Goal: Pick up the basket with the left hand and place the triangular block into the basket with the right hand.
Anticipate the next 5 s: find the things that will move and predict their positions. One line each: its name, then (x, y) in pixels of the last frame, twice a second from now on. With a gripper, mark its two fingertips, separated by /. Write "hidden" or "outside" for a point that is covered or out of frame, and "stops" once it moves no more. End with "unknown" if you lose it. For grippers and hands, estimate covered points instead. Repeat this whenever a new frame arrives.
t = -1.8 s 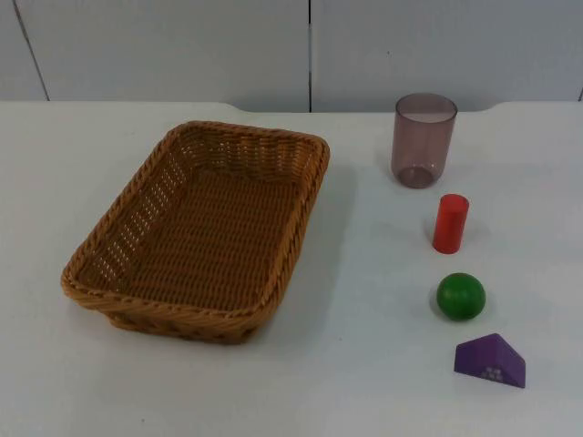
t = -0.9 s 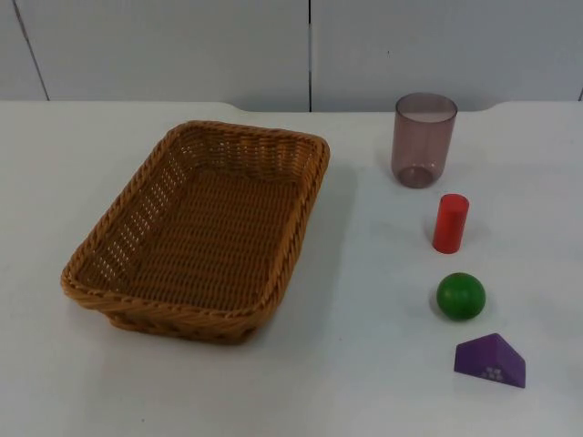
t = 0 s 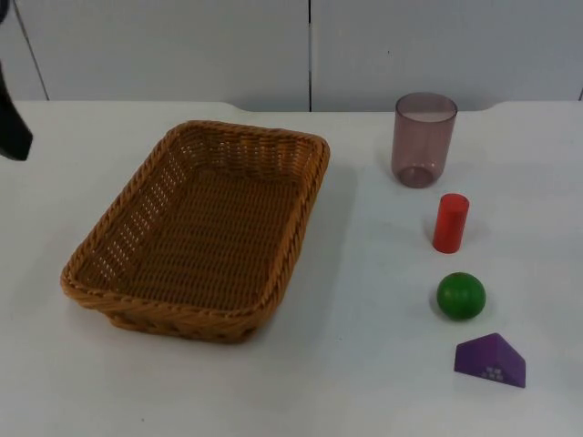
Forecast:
brown wicker basket: (200, 231) (200, 231) (180, 245) (159, 259) (138, 273) (144, 275) (150, 277) (154, 278) (158, 276) (161, 275) (163, 273)
left gripper: (22, 157)/(0, 153) (102, 179)/(9, 175) (88, 207)/(19, 202) (74, 235)/(29, 229) (60, 263)/(38, 257) (57, 276)/(34, 271) (54, 290)/(30, 285) (51, 300)/(27, 295) (55, 299)/(31, 295) (58, 298)/(34, 294) (59, 296)/(35, 293)
right gripper: outside outside outside outside outside outside outside outside (537, 405)/(560, 428) (521, 401)/(541, 427) (518, 377)/(544, 421)

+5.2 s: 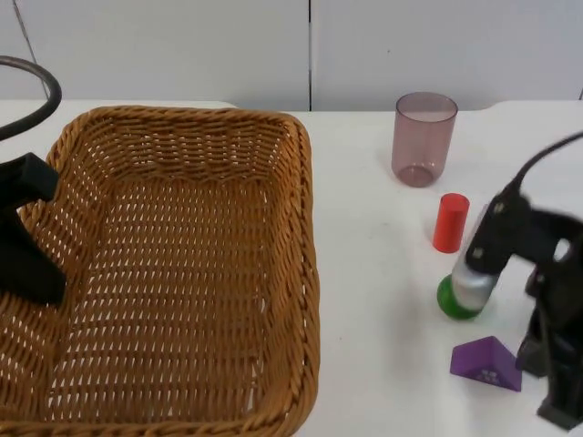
brown wicker basket: (163, 273) (163, 273) (163, 273) (163, 273) (162, 272) (162, 271) (162, 271) (161, 271) (161, 272) (178, 269) (209, 263)
purple triangular block: (486, 363) (486, 363) (486, 363) (486, 363) (518, 314) (554, 221) (425, 203) (255, 205) (216, 228) (227, 239) (250, 237)
left gripper: (59, 296)/(36, 292) (59, 296)/(36, 292) (59, 296)/(36, 292) (59, 296)/(36, 292) (59, 294)/(36, 290) (59, 294)/(36, 290) (59, 293)/(35, 290) (58, 292)/(35, 289) (58, 293)/(34, 289) (82, 287)/(56, 284) (122, 278)/(94, 274)
right gripper: (523, 363)/(554, 418) (533, 329)/(574, 384) (506, 369)/(532, 402) (494, 355)/(501, 391) (531, 308)/(537, 342) (573, 214)/(569, 250) (441, 193)/(428, 225) (266, 190)/(243, 217) (231, 63)/(213, 79) outside outside

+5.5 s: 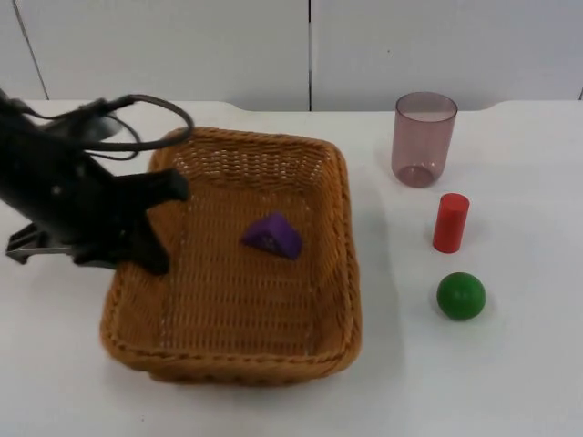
left gripper: (162, 269)/(132, 264) (201, 253)/(119, 272) (132, 85)/(38, 55) outside outside outside outside outside outside outside outside

